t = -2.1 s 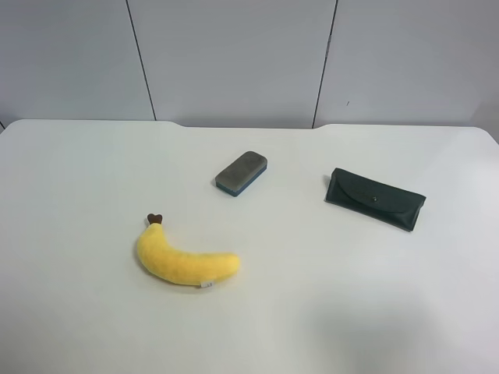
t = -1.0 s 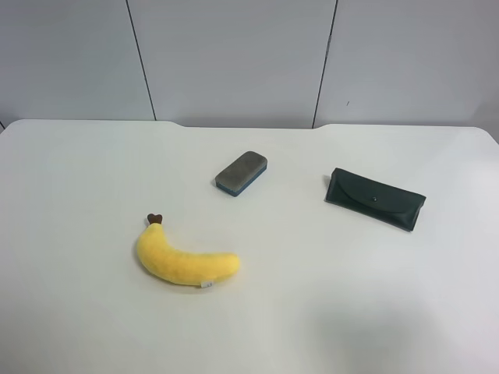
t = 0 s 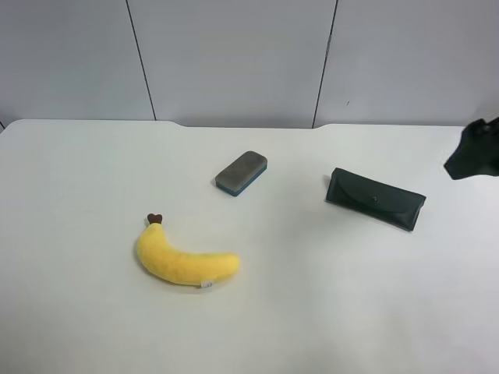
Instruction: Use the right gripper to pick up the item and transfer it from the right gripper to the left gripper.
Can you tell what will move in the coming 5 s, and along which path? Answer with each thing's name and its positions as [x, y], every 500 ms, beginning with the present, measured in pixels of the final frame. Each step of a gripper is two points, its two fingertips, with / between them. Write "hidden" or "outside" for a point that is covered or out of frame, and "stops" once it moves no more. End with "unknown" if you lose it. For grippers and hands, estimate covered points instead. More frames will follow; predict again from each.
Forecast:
black leather glasses case: [375, 199] [375, 199] [375, 199] [375, 199] [375, 196] [373, 187] [354, 148] [296, 156] [245, 181] [213, 184] [179, 181]
right gripper: [448, 173]/[464, 132] [413, 201]/[414, 169] [396, 218]/[393, 191] [394, 228]/[393, 201] [393, 231]/[395, 207] [396, 217]/[398, 204] [382, 182]/[386, 169] [337, 190]/[341, 174] [296, 212]/[300, 191] [271, 216]/[275, 192] [245, 218]/[250, 191]
left gripper: outside outside outside outside outside outside outside outside outside [15, 154]/[24, 209] [55, 140]/[44, 205]

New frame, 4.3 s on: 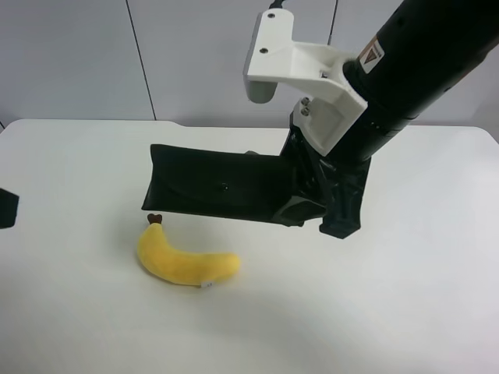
black leather glasses case: [225, 185] [191, 182] [158, 180] [136, 159] [119, 132] [108, 135] [102, 176] [101, 176] [100, 177] [99, 178] [103, 175]
right gripper: [281, 216]/[285, 192] [255, 218]/[259, 191] [228, 219]/[234, 190] [208, 213]/[215, 182] [190, 204]/[198, 172] [190, 205]/[204, 161] [248, 227]/[274, 146] [344, 245]/[373, 161] outside outside outside
left gripper: [0, 160]/[16, 210] [40, 145]/[37, 206] [81, 131]/[57, 202] [87, 115]/[63, 172] [82, 98]/[65, 135] [79, 108]/[66, 131] [77, 152]/[64, 168] [78, 152]/[64, 168] [77, 153]/[63, 169] [77, 154]/[63, 169] [83, 153]/[69, 167]

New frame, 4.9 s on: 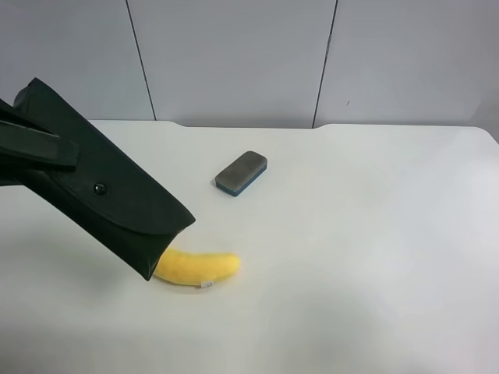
black leather glasses case: [98, 178] [119, 164] [139, 150] [151, 141] [131, 155] [116, 166] [122, 177] stops
left gripper: [76, 155]/[62, 170] [102, 144]/[90, 158] [128, 134]/[118, 145] [146, 126]/[134, 138] [133, 129]/[103, 150] [115, 126]/[73, 152] [73, 79]/[20, 98] outside outside outside outside

